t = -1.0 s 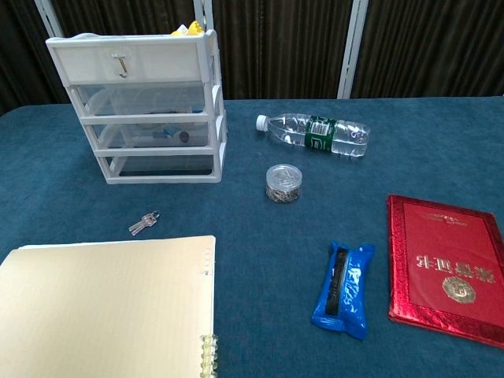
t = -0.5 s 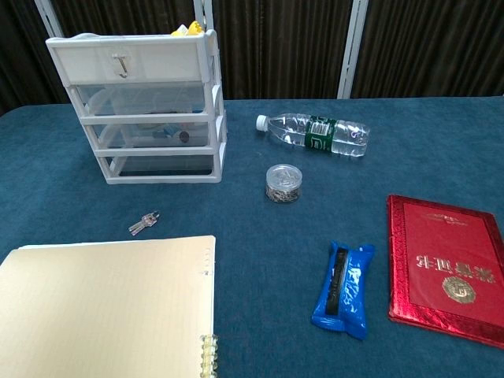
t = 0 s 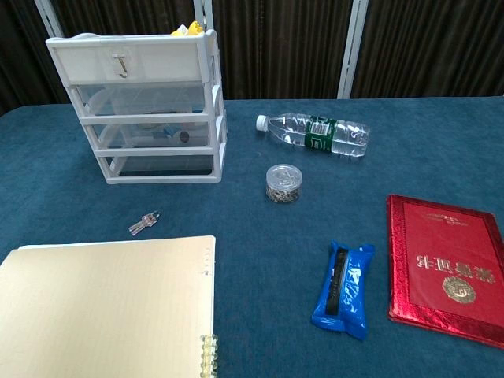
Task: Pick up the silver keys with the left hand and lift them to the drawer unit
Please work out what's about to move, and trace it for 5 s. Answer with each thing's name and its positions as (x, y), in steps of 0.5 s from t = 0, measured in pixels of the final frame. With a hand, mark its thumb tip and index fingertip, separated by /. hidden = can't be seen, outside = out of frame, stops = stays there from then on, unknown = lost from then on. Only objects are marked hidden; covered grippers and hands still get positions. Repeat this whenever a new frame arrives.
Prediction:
silver keys: (145, 223) (145, 223) (145, 223) (145, 223) (145, 223) (145, 222) (146, 223) (145, 217) (145, 179) (136, 122) (122, 82)
left hand: outside (0, 193)/(5, 165) (97, 209)/(105, 184) (137, 209)/(141, 193) (153, 220)/(154, 205) (157, 220)/(156, 209) (157, 222)/(157, 212) (153, 212)/(152, 203) (148, 174)/(146, 163) (138, 117)/(138, 104) (122, 77)/(126, 63)

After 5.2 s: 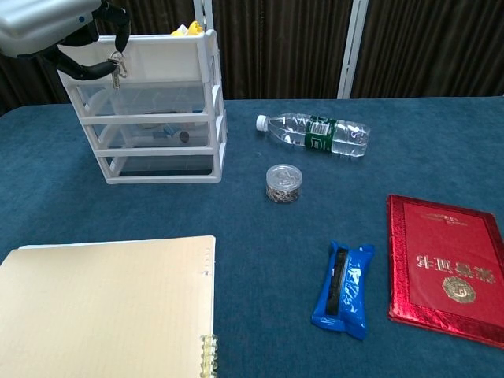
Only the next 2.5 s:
silver keys: (116, 71) (113, 80) (115, 87) (120, 89) (126, 91) (131, 94)
left hand: (116, 65)/(120, 51) (114, 76)/(119, 63) (116, 83)/(121, 70) (120, 85)/(124, 72) (124, 87)/(132, 71) (113, 77)/(126, 49)

